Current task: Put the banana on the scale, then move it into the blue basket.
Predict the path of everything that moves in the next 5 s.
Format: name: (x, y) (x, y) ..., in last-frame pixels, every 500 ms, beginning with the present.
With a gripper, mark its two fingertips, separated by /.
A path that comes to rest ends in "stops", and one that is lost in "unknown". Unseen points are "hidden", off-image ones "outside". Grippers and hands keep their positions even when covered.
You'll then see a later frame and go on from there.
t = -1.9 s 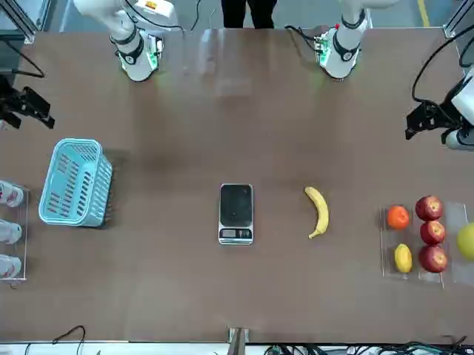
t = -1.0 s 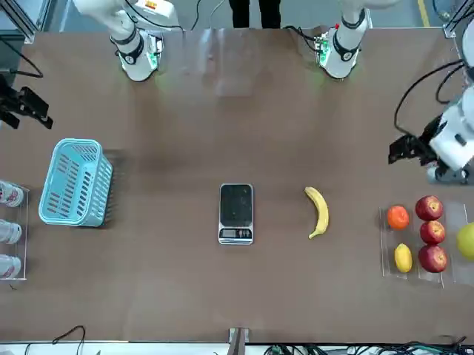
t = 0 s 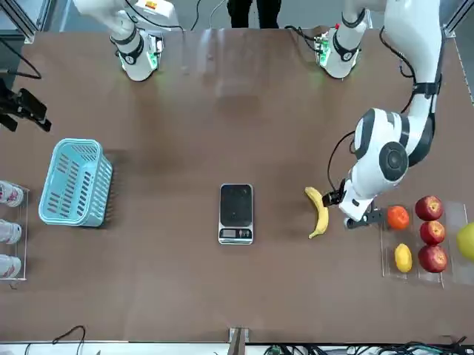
yellow banana: (320, 212) (320, 212) (320, 212) (320, 212) (322, 214) (305, 214) (274, 213) (243, 211) (237, 211) stops
left gripper: (48, 130)/(14, 130) (48, 131)/(14, 131) (50, 133)/(16, 132) (51, 135)/(17, 134) (51, 135)/(17, 134) (52, 136)/(19, 135) (54, 137)/(21, 136) (57, 139)/(24, 138) (57, 140)/(24, 139) (77, 147)/(45, 147) (126, 162)/(99, 164)
right gripper: (324, 203)/(345, 204) (318, 209)/(335, 210) (313, 211)/(330, 214) (313, 209)/(328, 213) (315, 211)/(330, 215) (298, 210)/(313, 215) (267, 208)/(282, 212) (236, 206)/(252, 210) (230, 206)/(246, 210) (248, 206)/(266, 208) (291, 203)/(314, 202)

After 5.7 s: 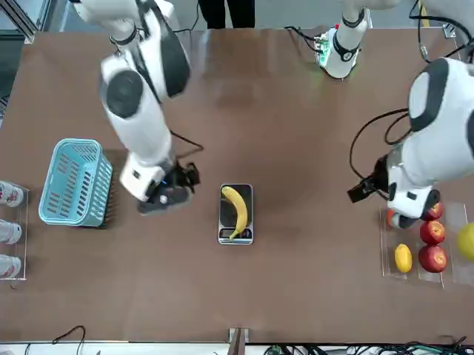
yellow banana: (238, 212) (238, 212) (238, 212) (238, 212) (230, 217) (173, 226) (94, 213) (58, 177) (67, 180) hidden hidden
left gripper: (196, 183)/(175, 188) (246, 212)/(230, 215) (250, 208)/(233, 211) (249, 210)/(233, 212) (241, 214)/(224, 217) (184, 217)/(168, 221) (104, 202)/(88, 205) (67, 176)/(53, 176) (76, 180)/(62, 180) (78, 184)/(54, 189) (70, 174)/(41, 179)
right gripper: (351, 199)/(381, 194) (396, 157)/(432, 154) (396, 133)/(433, 132) stops

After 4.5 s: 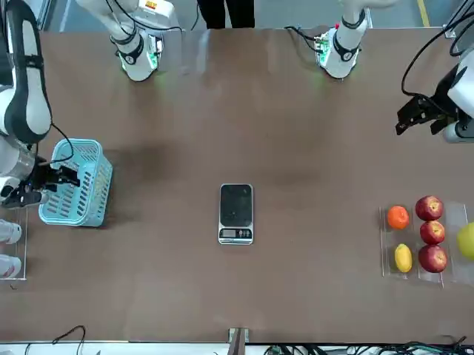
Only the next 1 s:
left gripper: (78, 184)/(54, 189) (70, 174)/(41, 179) (44, 132)/(11, 136)

